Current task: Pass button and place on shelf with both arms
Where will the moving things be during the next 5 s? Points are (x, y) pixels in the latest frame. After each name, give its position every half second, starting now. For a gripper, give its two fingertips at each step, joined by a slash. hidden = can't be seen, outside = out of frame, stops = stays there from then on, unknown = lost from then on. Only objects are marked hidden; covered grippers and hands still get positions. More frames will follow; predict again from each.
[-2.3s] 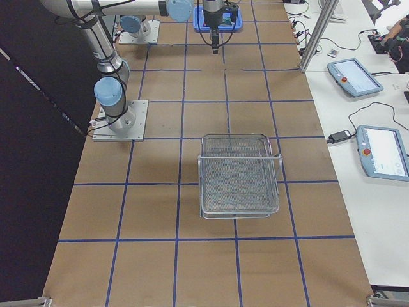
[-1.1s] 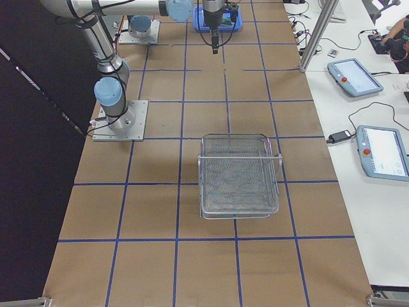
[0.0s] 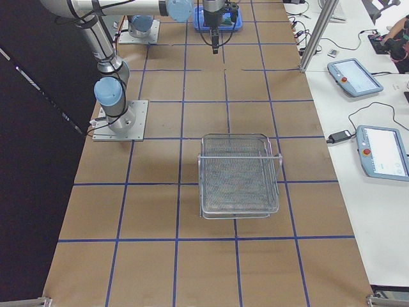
right gripper: (215, 54)/(215, 51) (215, 54)/(215, 51) (216, 53)/(216, 51) (216, 53)/(216, 51) (216, 53)/(216, 51) (216, 54)/(216, 51) (217, 57)/(217, 54) (217, 61)/(217, 58) (218, 65)/(218, 62) (212, 49)/(212, 47) (205, 34)/(205, 31)

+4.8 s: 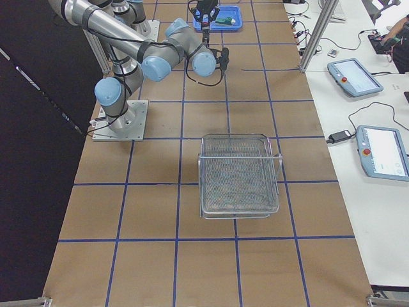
red and black push button: (204, 25) (204, 27) (204, 28) (204, 29) (204, 29) (204, 29) (204, 29) (205, 29) (206, 28) (211, 50) (215, 73)
right gripper: (206, 34)/(206, 31) (205, 34)/(205, 31) (204, 33)/(204, 30) (204, 33)/(204, 30) (204, 33)/(204, 29) (204, 33)/(204, 30) (204, 33)/(204, 30) (206, 32)/(205, 29) (207, 31)/(206, 28) (211, 52)/(211, 49) (216, 73)/(216, 70)

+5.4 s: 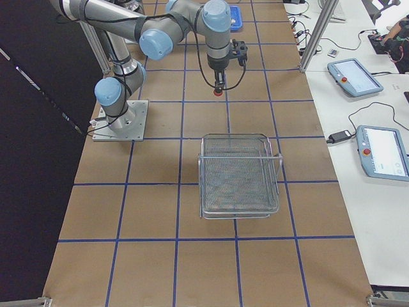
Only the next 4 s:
red and black push button: (219, 90) (223, 115) (227, 140) (229, 152) stops
right gripper: (219, 90)/(219, 86) (224, 115)/(223, 111) (228, 141)/(227, 136) (231, 148)/(229, 143) (231, 134)/(229, 128) (230, 94)/(229, 88) (228, 60)/(228, 55) (225, 52)/(225, 48) (222, 47)/(222, 42)

